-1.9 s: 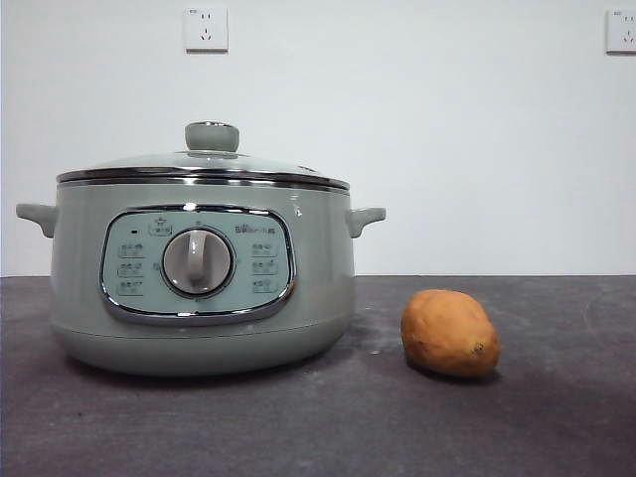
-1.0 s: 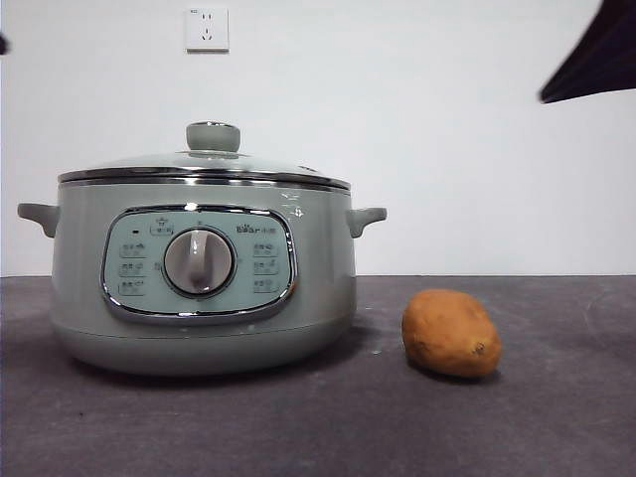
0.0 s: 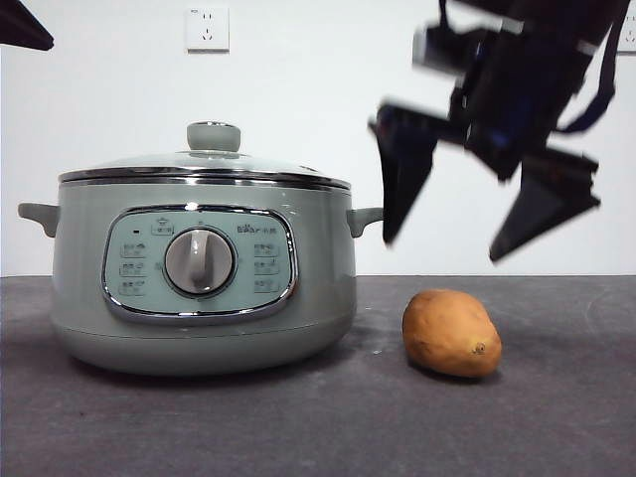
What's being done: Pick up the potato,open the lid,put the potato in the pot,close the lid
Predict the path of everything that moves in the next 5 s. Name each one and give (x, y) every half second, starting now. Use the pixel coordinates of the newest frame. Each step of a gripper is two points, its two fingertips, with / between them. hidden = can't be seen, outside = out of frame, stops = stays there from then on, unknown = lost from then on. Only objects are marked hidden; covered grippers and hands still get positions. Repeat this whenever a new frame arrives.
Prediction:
orange-brown potato: (450, 333) (465, 315) (500, 212) (530, 192) (536, 193) (487, 150) (349, 60) (250, 182) hidden hidden hidden
glass pot lid with knob: (205, 162) (205, 162) (205, 162) (205, 162) (205, 162) (199, 154) hidden hidden hidden hidden (119, 14)
left gripper: (50, 48)/(54, 41) (50, 54)/(60, 42) (66, 55)/(108, 14) (162, 101)/(214, 75) (188, 144)/(242, 137) (183, 140)/(237, 133) outside outside outside outside outside
right gripper: (388, 244)/(493, 260) (409, 322)/(505, 317) (440, 220)/(547, 210) (465, 205)/(581, 190) (469, 207)/(587, 190) (428, 155)/(535, 151) (302, 52)/(384, 73) (207, 195)/(272, 189) (191, 276)/(267, 277) (184, 204)/(267, 206) outside

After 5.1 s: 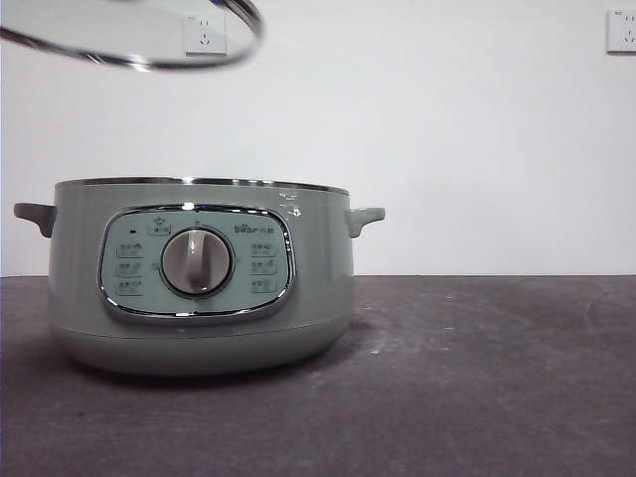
glass pot lid with knob: (119, 14) (198, 131) (208, 154) (208, 161) (204, 162) stops
left gripper: outside (190, 98)/(243, 100) (197, 130)/(250, 129) (194, 147)/(248, 143) (190, 148)/(247, 144) (184, 110)/(247, 94) outside outside outside outside outside

